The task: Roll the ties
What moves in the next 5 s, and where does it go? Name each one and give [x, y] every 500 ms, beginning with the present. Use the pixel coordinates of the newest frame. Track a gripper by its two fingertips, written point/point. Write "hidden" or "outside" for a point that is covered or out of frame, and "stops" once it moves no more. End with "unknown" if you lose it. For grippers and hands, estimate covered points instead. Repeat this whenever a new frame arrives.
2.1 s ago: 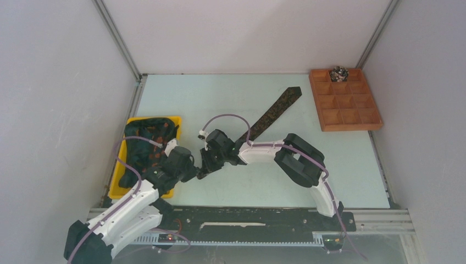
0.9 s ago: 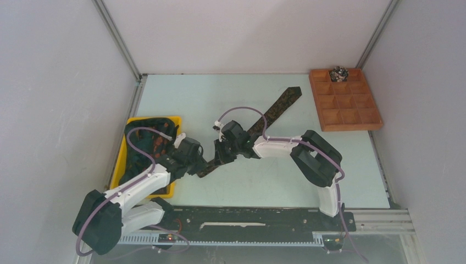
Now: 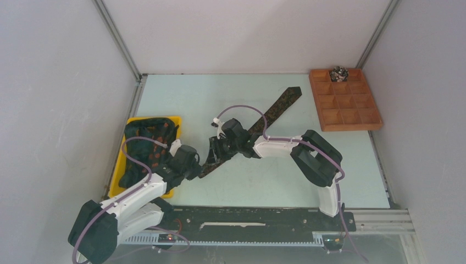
robot's left gripper: [203, 168]/[203, 168] [202, 168]/[202, 168] [202, 168]/[202, 168] [201, 169]/[201, 169] [203, 170]/[203, 170] [203, 169]/[203, 169] [203, 169]/[203, 169] [198, 175]/[203, 172] [191, 179]/[199, 172] [195, 177]/[201, 171] [199, 173]/[201, 171]
robot's right gripper: [207, 163]/[212, 162] [205, 170]/[208, 169] [207, 171]/[207, 171] [208, 170]/[208, 170] [206, 168]/[210, 167] [204, 166]/[204, 166] stops

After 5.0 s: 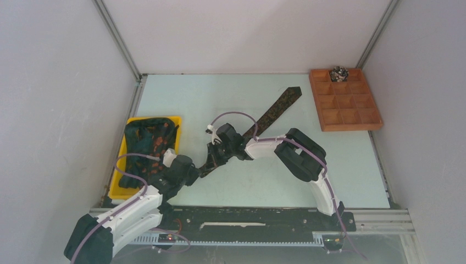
robot's right gripper: [206, 169]/[206, 169] [205, 167]/[207, 167] [205, 167]/[206, 167] [205, 171]/[205, 171] [204, 172]/[204, 172] [201, 174]/[201, 174] [199, 175]/[199, 175] [201, 173]/[201, 173] [209, 170]/[209, 170] [214, 166]/[214, 166] [213, 167]/[213, 167]

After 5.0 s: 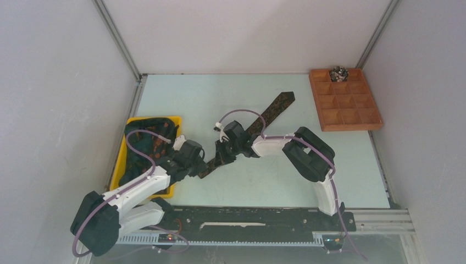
robot's left gripper: [203, 168]/[207, 165] [203, 169]/[203, 169] [203, 169]/[203, 169] [203, 167]/[203, 167] [201, 172]/[201, 172] [202, 171]/[202, 171] [197, 175]/[205, 169] [194, 178]/[203, 171] [195, 175]/[203, 168] [197, 172]/[203, 166] [199, 171]/[205, 165]

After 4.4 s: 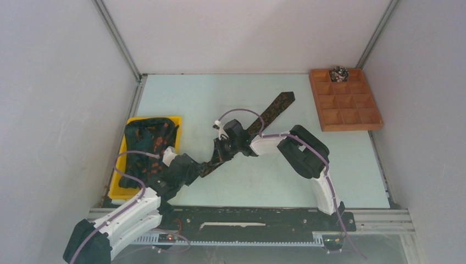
dark patterned tie: [253, 131] [253, 131] [253, 131] [253, 131] [253, 131] [253, 131] [253, 131] [252, 131] [249, 133] [244, 137] [242, 139]
robot's left gripper: [196, 173]/[203, 166] [199, 171]/[204, 166] [199, 171]/[205, 166] [199, 171]/[204, 166] [198, 172]/[204, 165] [199, 170]/[205, 165] [202, 168]/[206, 164] [204, 168]/[204, 167] [201, 171]/[202, 171] [196, 175]/[197, 175] [191, 178]/[192, 178]
robot's right gripper: [211, 164]/[211, 164] [210, 163]/[210, 163] [208, 164]/[208, 164] [208, 167]/[208, 167] [210, 166]/[210, 166] [210, 165]/[210, 165] [210, 165]/[210, 165] [210, 165]/[210, 165] [207, 169]/[207, 169] [201, 174]/[201, 174] [195, 178]/[195, 178]

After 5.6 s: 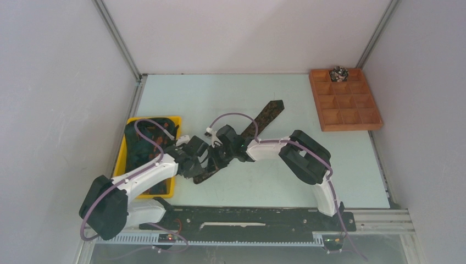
robot's left gripper: [196, 173]/[196, 173] [194, 175]/[194, 175] [190, 178]/[190, 178] [193, 177]/[194, 177] [191, 175]/[201, 175] [196, 173]/[206, 172] [197, 171]/[207, 169] [187, 170]/[200, 166] [179, 175]/[191, 169] stops
robot's right gripper: [206, 172]/[206, 172] [213, 165]/[213, 165] [217, 164]/[217, 164] [227, 156]/[227, 156] [227, 155]/[227, 155] [227, 155]/[227, 155] [226, 155]/[226, 155] [218, 162]/[218, 162] [202, 176]/[204, 176] stops

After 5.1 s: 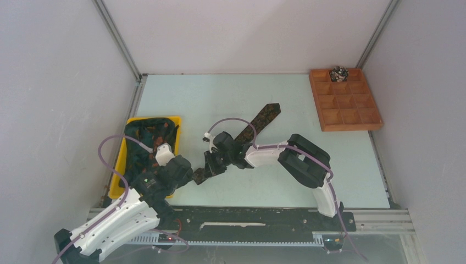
dark patterned tie: [238, 142] [238, 142] [238, 142] [238, 142] [238, 142] [238, 142] [238, 142] [238, 142] [238, 142] [235, 145] [230, 149]
robot's left gripper: [180, 177]/[190, 172] [182, 178]/[192, 172] [183, 179]/[192, 174] [185, 180]/[194, 175] [189, 180]/[198, 175] [190, 181]/[199, 175] [193, 181]/[201, 174] [198, 176]/[201, 173] [198, 176]/[200, 174] [193, 179]/[196, 177] [189, 182]/[192, 181]
robot's right gripper: [203, 177]/[204, 177] [204, 179]/[205, 178] [198, 172]/[200, 171] [199, 171]/[201, 171] [200, 171]/[202, 171] [201, 172]/[202, 172] [202, 172]/[203, 171] [203, 170]/[204, 170] [202, 171]/[204, 170] [202, 174]/[204, 173] [195, 183]/[196, 183]

